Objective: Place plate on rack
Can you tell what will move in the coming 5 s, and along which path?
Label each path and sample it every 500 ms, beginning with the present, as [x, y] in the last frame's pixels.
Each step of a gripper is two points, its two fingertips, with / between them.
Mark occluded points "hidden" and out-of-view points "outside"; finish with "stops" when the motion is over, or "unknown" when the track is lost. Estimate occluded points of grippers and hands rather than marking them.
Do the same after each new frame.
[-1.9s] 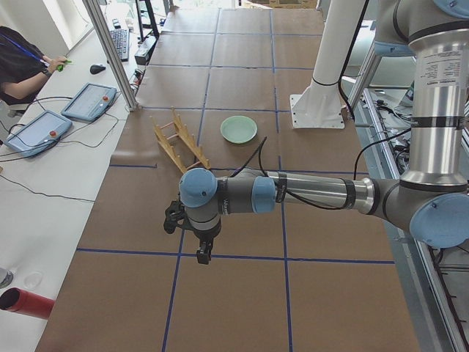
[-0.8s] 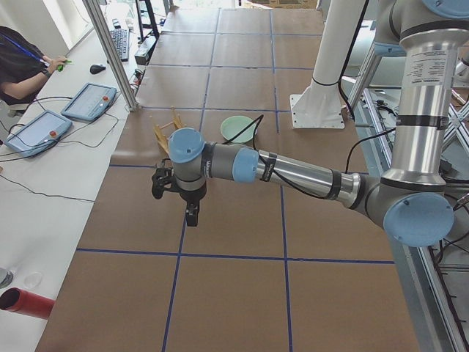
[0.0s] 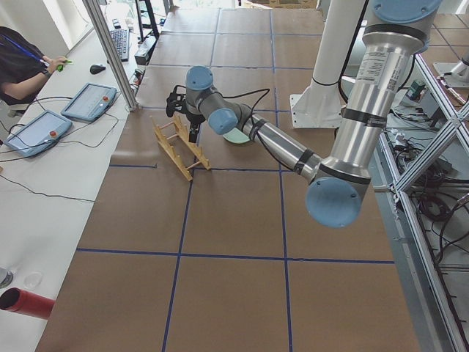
light green plate: [238, 129] [238, 129] [238, 129] [238, 129] [239, 129] [241, 129] [244, 128] [239, 111] [225, 97] [200, 94] [176, 90]
robot's left gripper: [197, 134]/[200, 116] [216, 110]/[213, 96] [228, 112]/[224, 102] [235, 116]/[231, 109] [238, 118]/[235, 114] [241, 121]/[239, 117] [240, 121]/[240, 120] [237, 107]/[237, 106] [221, 74]/[221, 74] [192, 49]/[192, 48] [168, 58]/[168, 57]

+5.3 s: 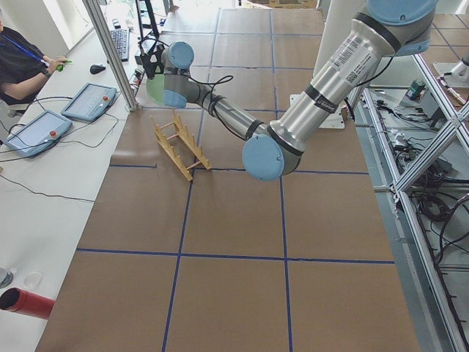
light green plate: [163, 88] [155, 100] [155, 108] [155, 115] [158, 117] [161, 118] [163, 118] stops
robot's left gripper: [161, 68]/[160, 67] [153, 78]/[153, 78] [149, 85]/[149, 84] [152, 93]/[152, 92] [159, 94]/[159, 94] [162, 100]/[161, 97] [173, 117]/[167, 97] [179, 143]/[177, 124] [174, 187]/[182, 167] [199, 243]/[207, 219] [206, 259]/[214, 233]

